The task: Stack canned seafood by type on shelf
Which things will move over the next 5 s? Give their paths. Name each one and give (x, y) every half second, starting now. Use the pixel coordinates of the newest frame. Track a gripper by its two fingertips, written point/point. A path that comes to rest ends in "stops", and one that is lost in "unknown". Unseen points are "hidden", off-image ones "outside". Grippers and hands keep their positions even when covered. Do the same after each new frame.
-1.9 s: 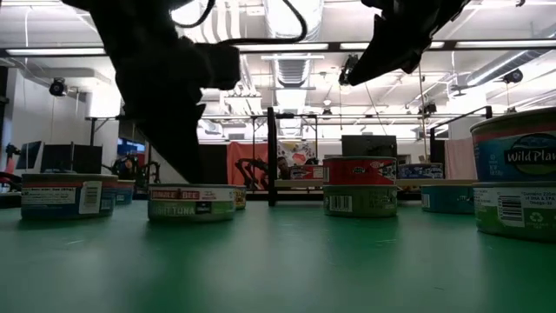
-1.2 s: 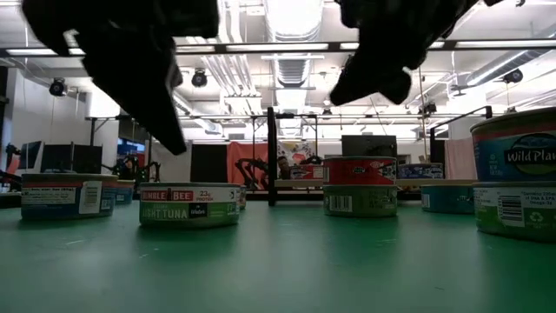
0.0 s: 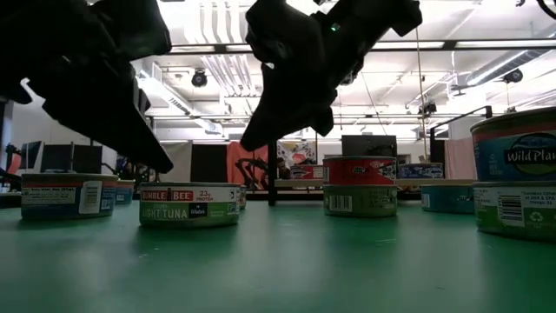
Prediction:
green and white Bumble Bee tuna can: (189, 205) (189, 205) (189, 205) (186, 205) (187, 200) (189, 173) (173, 178) (165, 188) (160, 196) (155, 204) (155, 206)
robot's left gripper: (166, 169)/(166, 169) (160, 175)/(160, 175) (160, 181)/(160, 181) (150, 177)/(150, 177) (148, 187)/(148, 187) (133, 204)/(133, 204) (140, 180)/(140, 180) (161, 155)/(161, 155) (179, 204)/(179, 204) (152, 138)/(152, 138) (122, 155)/(122, 155)
robot's right gripper: (248, 146)/(248, 146) (243, 142)/(248, 146) (234, 140)/(245, 150) (234, 142)/(249, 155) (233, 141)/(250, 156) (228, 135)/(244, 150) (272, 142)/(277, 151) (324, 103)/(314, 116) (326, 113)/(323, 116) (286, 135)/(286, 135) (243, 131)/(243, 131)

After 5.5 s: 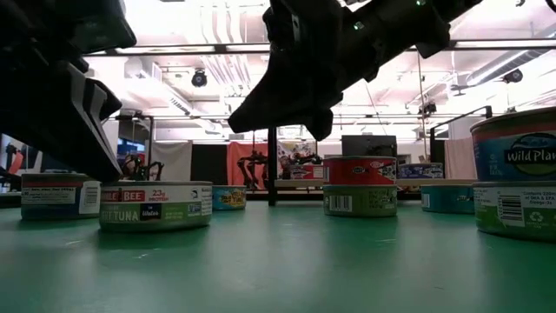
green and white Bumble Bee tuna can: (156, 206) (149, 206) (137, 183) (152, 167) (198, 214) (198, 214) (194, 209) (193, 209) (186, 209) (180, 205) (182, 197)
robot's left gripper: (110, 183)/(110, 183) (106, 183)/(106, 183) (97, 199)/(97, 199) (97, 209)/(97, 209) (133, 117)/(133, 117) (176, 177)/(176, 177) (171, 153)/(171, 153) (147, 184)/(147, 184) (141, 186)/(141, 186) (128, 187)/(128, 187) (124, 186)/(124, 186)
robot's right gripper: (234, 125)/(234, 126) (228, 121)/(237, 133) (220, 105)/(231, 123) (217, 98)/(229, 119) (272, 120)/(271, 131) (315, 114)/(314, 116) (292, 132)/(292, 132) (275, 158)/(276, 160) (238, 140)/(254, 167) (240, 131)/(251, 154) (219, 113)/(234, 138)

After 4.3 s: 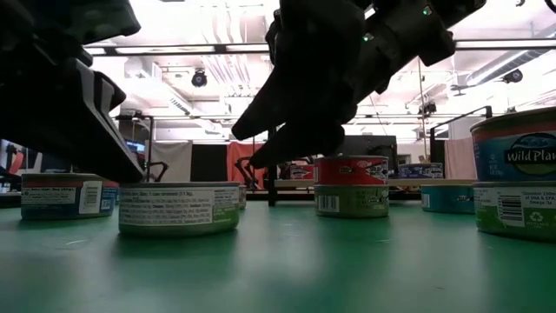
green and white Bumble Bee tuna can: (179, 209) (181, 201) (184, 193) (185, 184) (179, 174) (173, 171) (167, 172) (165, 173) (199, 115) (252, 27) (299, 3)
robot's left gripper: (130, 185)/(130, 185) (128, 188)/(128, 188) (128, 196)/(128, 196) (128, 212)/(128, 212) (144, 203)/(144, 203) (156, 230)/(156, 230) (156, 229)/(156, 229) (149, 222)/(149, 222) (114, 117)/(114, 117) (114, 59)/(114, 59) (128, 58)/(128, 58)
robot's right gripper: (241, 135)/(255, 162) (222, 103)/(235, 129) (211, 125)/(228, 148) (216, 131)/(234, 156) (218, 127)/(239, 163) (222, 134)/(236, 160) (178, 122)/(181, 120) (157, 148)/(156, 143) (189, 89)/(184, 90) outside outside

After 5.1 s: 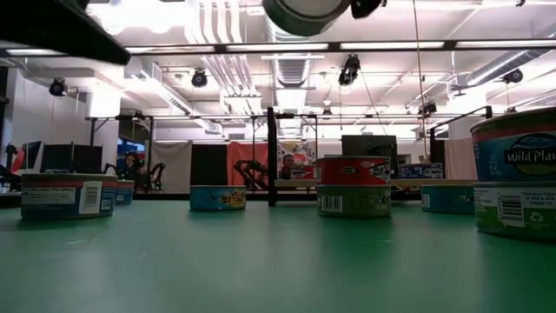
green and white Bumble Bee tuna can: (308, 0) (350, 3) (352, 11) (339, 3) (335, 0) (332, 0) (325, 1) (279, 8) (254, 13) (259, 13) (268, 5)
robot's left gripper: (128, 57)/(128, 57) outside outside (283, 1)/outside (298, 20)/outside outside outside (254, 26)/(250, 2) (252, 23)/outside (255, 19)/outside (267, 9)/outside
robot's right gripper: outside outside/(341, 3) outside/(346, 18) outside outside outside outside outside outside (296, 10)/outside (292, 18)/outside

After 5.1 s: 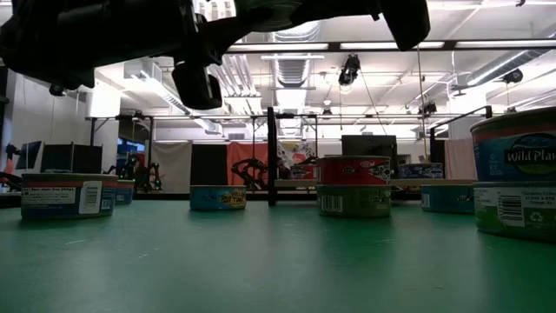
green and white Bumble Bee tuna can: (270, 3) (281, 4) (306, 12) (332, 20) (342, 27) (337, 49) (337, 83) (328, 98) (325, 116) (321, 126) (318, 136)
robot's left gripper: (269, 7)/outside (271, 16)/outside (244, 6)/outside (219, 13)/outside (215, 55)/(214, 51) (214, 51)/(215, 53) (211, 64)/(214, 67) (211, 62)/(214, 62) (211, 63)/(214, 62) (207, 67)/(212, 68) (207, 67)/(212, 68)
robot's right gripper: (294, 19)/outside (299, 9)/outside outside (366, 12)/(362, 5) (339, 22)/(334, 21) (359, 42)/(355, 47) (342, 82)/(339, 78) (337, 98)/(334, 92) (332, 124)/(330, 118) (324, 134)/(324, 128) (322, 140)/(322, 133)

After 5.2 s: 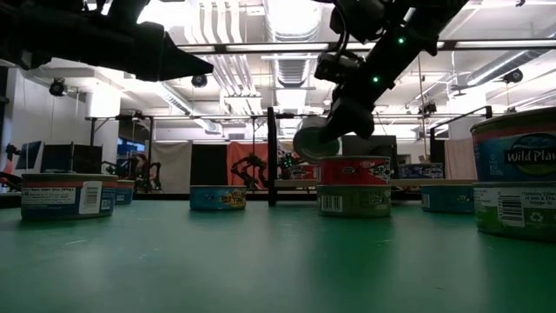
green and white Bumble Bee tuna can: (316, 140) (318, 142) (318, 149) (316, 159) (315, 160) (316, 166) (315, 170) stops
robot's right gripper: (320, 139)/(321, 133) (319, 138)/(323, 134) (320, 150)/(321, 144) (317, 165)/(317, 157) (318, 163)/(318, 151) (322, 167)/(323, 153) (327, 163)/(330, 149) (325, 117)/(332, 117) (322, 137)/(322, 137) (314, 148)/(314, 148) (317, 156)/(317, 156)

